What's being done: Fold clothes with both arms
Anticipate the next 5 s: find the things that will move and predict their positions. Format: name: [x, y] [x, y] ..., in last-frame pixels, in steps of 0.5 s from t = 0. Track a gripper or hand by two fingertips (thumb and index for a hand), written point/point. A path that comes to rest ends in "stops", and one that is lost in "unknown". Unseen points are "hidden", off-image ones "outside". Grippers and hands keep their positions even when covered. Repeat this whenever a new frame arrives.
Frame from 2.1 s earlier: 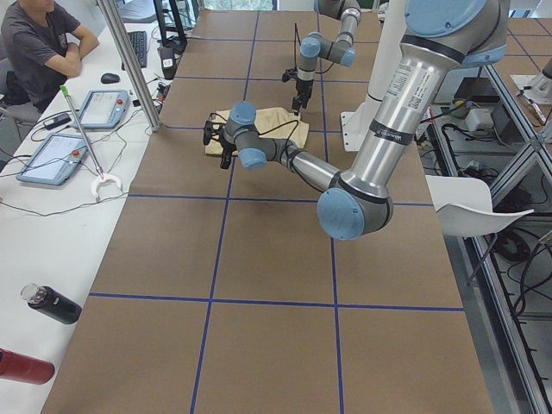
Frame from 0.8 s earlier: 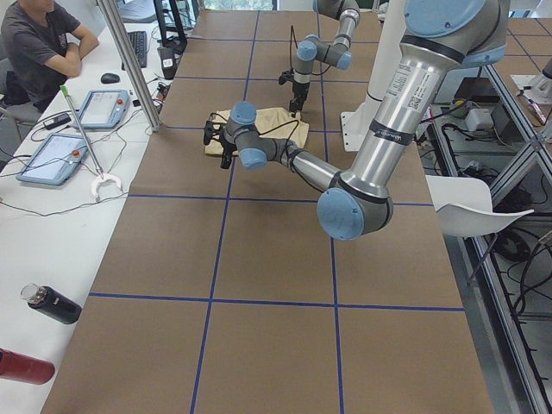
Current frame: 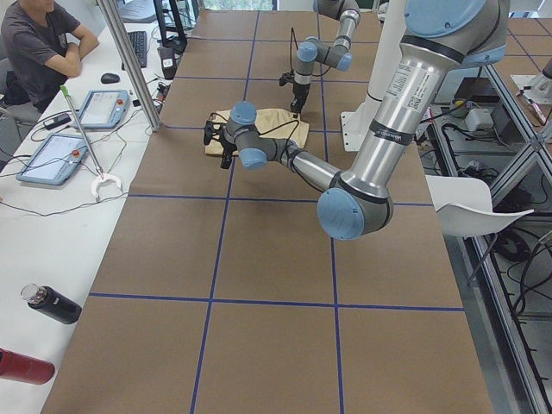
human hand on the left: [70, 44]/[74, 44] [70, 45]/[74, 45] [69, 46]/[74, 46] [69, 47]/[73, 47] [74, 50]/[80, 50] stops

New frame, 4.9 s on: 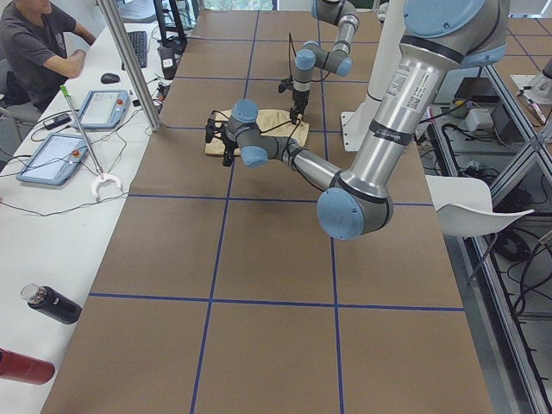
robot's left gripper: [225, 164]/[227, 144] [225, 164]/[228, 145] [226, 163]/[228, 144] [250, 149]/[249, 129] [286, 140]/[281, 120] [298, 147]/[292, 129] [301, 153]/[294, 135] [301, 155]/[294, 137] [300, 152]/[296, 141] [299, 144]/[298, 143] [303, 139]/[303, 138]
robot's right gripper: [294, 124]/[301, 115] [294, 123]/[299, 117] [294, 119]/[295, 117] [295, 116]/[295, 115] [294, 115]/[294, 115] [293, 115]/[293, 114] [293, 114]/[293, 114] [293, 114]/[293, 114] [293, 114]/[293, 113] [291, 113]/[292, 113] [296, 113]/[296, 112]

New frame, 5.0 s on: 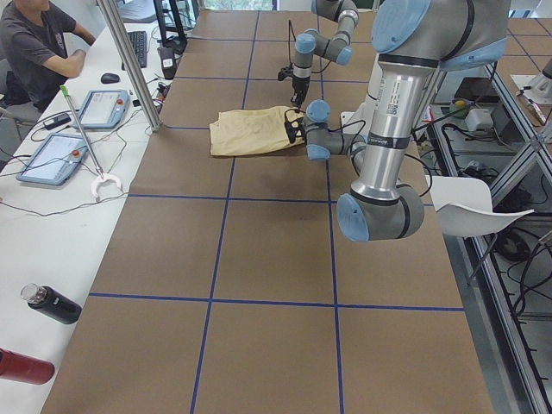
pale yellow garment: [260, 131] [269, 131] [273, 130] [265, 130] [258, 130] [252, 130] stops
robot's left gripper: [303, 139]/[303, 138] [317, 138]/[317, 137] [321, 133]/[321, 132] [296, 118]/[295, 117] [261, 119]/[260, 118] [245, 128]/[244, 127] [243, 130]/[243, 129] [242, 132]/[242, 130] [238, 139]/[236, 123] [231, 148]/[230, 129] [224, 163]/[225, 143]
robot's right gripper: [296, 113]/[297, 112] [313, 111]/[314, 110] [311, 106]/[311, 106] [289, 94]/[290, 94] [266, 94]/[266, 94] [246, 97]/[247, 96] [240, 104]/[240, 103] [239, 106]/[239, 105] [232, 103]/[239, 98] [234, 103]/[243, 96] [254, 115]/[262, 105]

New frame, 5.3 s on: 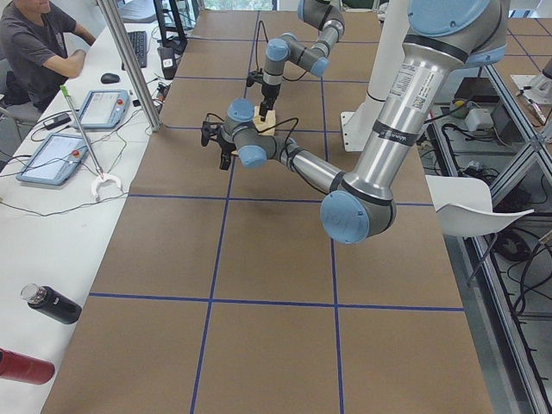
robot's right gripper: [265, 124]/[272, 113] [259, 130]/[265, 118] [252, 130]/[257, 118] [241, 125]/[247, 113] [233, 122]/[238, 110] [247, 124]/[251, 112] [253, 127]/[250, 117] [256, 128]/[250, 119] [261, 129]/[256, 122] [263, 130]/[259, 126] [257, 126]/[257, 126]

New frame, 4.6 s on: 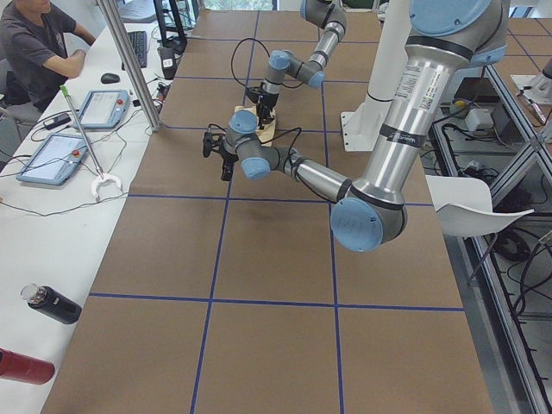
robot's left gripper: [223, 178]/[225, 158] [224, 178]/[225, 158] [224, 178]/[225, 158] [224, 177]/[225, 157] [223, 175]/[225, 155] [224, 174]/[225, 154] [221, 172]/[224, 151] [202, 187]/[209, 166] [192, 202]/[199, 180] [195, 226]/[201, 204] [180, 266]/[197, 245]
robot's right gripper: [261, 130]/[259, 127] [255, 125]/[255, 125] [240, 116]/[240, 116] [227, 113]/[227, 113] [222, 111]/[222, 109] [222, 113]/[219, 100] [221, 92]/[219, 78] [226, 63]/[225, 51] [231, 44]/[232, 33] [240, 22]/[242, 12] [255, 12]/[257, 3]

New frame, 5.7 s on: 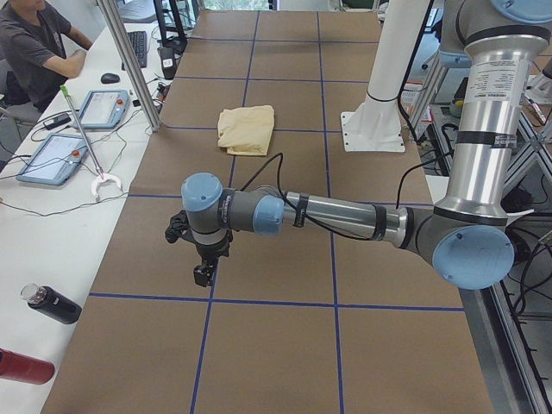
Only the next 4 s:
human hand on the left: [78, 51]/[85, 52] [74, 65]/[79, 67] [70, 79]/[74, 82] [66, 85]/[70, 88] [62, 89]/[66, 93] [64, 81]/[67, 86] [65, 75]/[67, 80] [63, 71]/[64, 78] [64, 85]/[66, 91]
human hand on the right: outside outside outside outside [77, 59]/[83, 61] [76, 58]/[81, 61] [74, 58]/[79, 61] [65, 59]/[70, 63] outside
robot's left gripper: [210, 284]/[225, 257] [232, 302]/[242, 273] [242, 312]/[252, 282] [240, 310]/[250, 280] [238, 309]/[247, 278] [239, 309]/[243, 278] stops

